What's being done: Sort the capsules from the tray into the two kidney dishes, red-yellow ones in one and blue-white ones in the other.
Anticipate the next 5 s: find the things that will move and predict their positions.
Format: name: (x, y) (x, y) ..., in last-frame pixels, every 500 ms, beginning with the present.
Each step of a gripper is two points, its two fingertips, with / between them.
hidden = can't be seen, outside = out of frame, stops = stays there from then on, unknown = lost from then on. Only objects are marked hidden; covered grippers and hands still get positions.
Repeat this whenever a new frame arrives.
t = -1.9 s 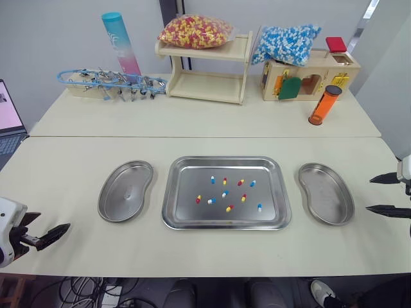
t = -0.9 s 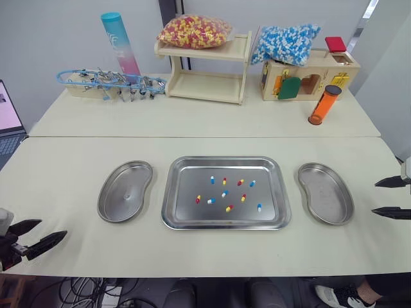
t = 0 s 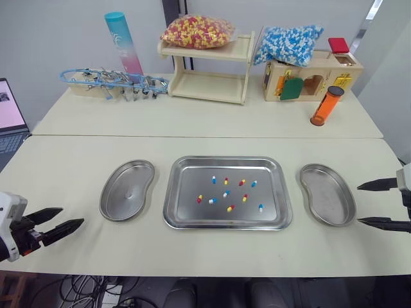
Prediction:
red-yellow capsule: (198, 199) (201, 199) (202, 199) (202, 199) (202, 199) (202, 199) hidden hidden (191, 199) hidden (139, 191)
left gripper: (63, 209)/(84, 219) (76, 195)/(98, 211) (104, 178)/(125, 197) (169, 186)/(180, 203) (194, 186)/(203, 198) (198, 190)/(207, 199) (199, 188)/(209, 197) (202, 190)/(209, 196) (198, 191)/(199, 193) (144, 179)/(144, 180) (132, 178)/(140, 186)
right gripper: (356, 188)/(357, 219) (326, 189)/(324, 223) (300, 191)/(295, 227) (292, 199)/(289, 236) (290, 203)/(287, 241) (290, 206)/(287, 243) (290, 207)/(286, 244) (290, 204)/(285, 241) (289, 199)/(283, 234) (285, 196)/(281, 233) (280, 198)/(277, 234)

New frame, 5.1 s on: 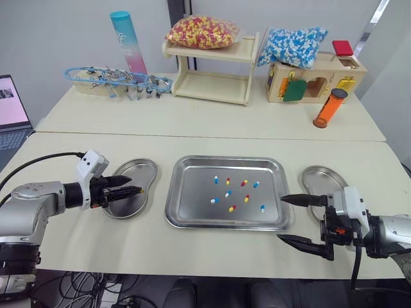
left gripper: (132, 179)/(143, 189) (83, 169)/(103, 183) (67, 190)/(90, 202) (51, 211)/(77, 222) (74, 223)/(95, 240) (77, 225)/(98, 242) (85, 219)/(106, 237) (140, 198)/(153, 220) (189, 192)/(194, 213) (202, 192)/(206, 209) (212, 192)/(216, 205)
right gripper: (279, 198)/(276, 235) (279, 200)/(275, 237) (292, 196)/(290, 232) (304, 192)/(304, 226) (322, 198)/(324, 232) (345, 201)/(345, 234) (336, 196)/(337, 232) (298, 191)/(303, 230) (292, 197)/(295, 237) (290, 200)/(293, 239) (289, 203)/(291, 242)

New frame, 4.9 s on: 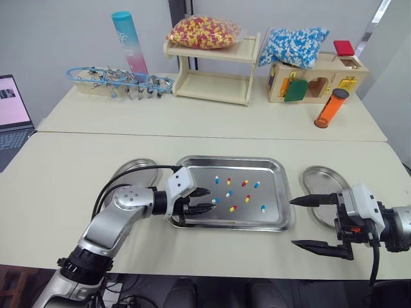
left gripper: (211, 192)/(216, 205) (214, 193)/(218, 205) (182, 189)/(186, 204) (165, 200)/(172, 221) (149, 211)/(158, 237) (132, 221)/(144, 253) (142, 215)/(154, 248) (152, 209)/(164, 241) (153, 210)/(166, 243) (159, 212)/(171, 246) (176, 209)/(186, 247)
right gripper: (289, 202)/(291, 241) (288, 205)/(290, 244) (288, 203)/(289, 243) (267, 197)/(268, 232) (246, 192)/(247, 221) (225, 186)/(226, 210) (213, 190)/(213, 213) (209, 193)/(208, 213) (211, 198)/(211, 205) (213, 196)/(213, 200) (295, 199)/(293, 202)

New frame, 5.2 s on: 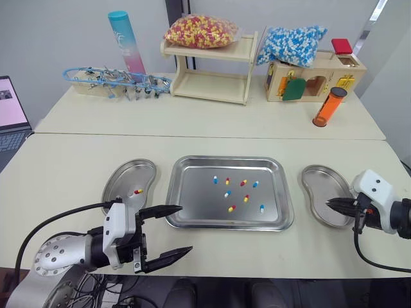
blue-white capsule: (216, 180) (216, 180) (216, 180) (216, 180) (216, 180) (216, 180) (216, 180) hidden hidden hidden (219, 168)
left gripper: (183, 207)/(193, 247) (179, 208)/(189, 247) (174, 209)/(185, 246) (168, 209)/(180, 244) (162, 209)/(175, 241) (157, 208)/(172, 238) (160, 207)/(176, 237) (162, 206)/(178, 236) (162, 205)/(179, 234) stops
right gripper: (328, 201)/(325, 203) (336, 195)/(329, 204) (342, 191)/(331, 205) (338, 188)/(326, 207) (334, 185)/(321, 210) (318, 181)/(304, 208) (249, 173)/(240, 189) (220, 171)/(213, 181) (215, 173)/(212, 181) (211, 176)/(211, 180) (219, 167)/(218, 169)

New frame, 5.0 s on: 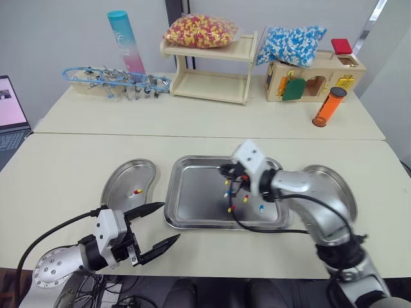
blue-white capsule: (219, 168) (315, 199) (329, 210) (332, 212) (332, 212) (332, 212) (332, 212) (332, 212) hidden (332, 212) (332, 212)
left gripper: (165, 203)/(180, 234) (187, 223)/(195, 268) (187, 222)/(192, 266) (181, 216)/(187, 257) (174, 213)/(183, 250) (173, 208)/(184, 242) (176, 202)/(188, 234) (190, 197)/(201, 225) (221, 197)/(229, 216) (229, 200)/(234, 212) (233, 203)/(238, 213)
right gripper: (219, 167)/(218, 169) (315, 196)/(313, 200) (335, 196)/(327, 207) (347, 189)/(334, 210) (334, 195)/(326, 224) (320, 202)/(314, 235) (308, 209)/(301, 242) (300, 212)/(291, 244) (295, 208)/(285, 241) (294, 210)/(283, 243) (294, 213)/(283, 246)

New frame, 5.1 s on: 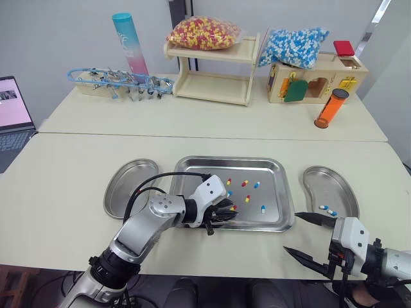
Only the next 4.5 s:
red-yellow capsule: (232, 209) (234, 209) (236, 212) (236, 215) (236, 217) (236, 218) (236, 218) (236, 217) (235, 216) (230, 205)
left gripper: (234, 203)/(238, 213) (234, 205)/(240, 214) (234, 206)/(238, 215) (231, 205)/(234, 218) (228, 203)/(231, 221) (226, 199)/(222, 212) (236, 205)/(231, 218) (241, 209)/(236, 222) (242, 211)/(237, 222) (234, 205)/(231, 208)

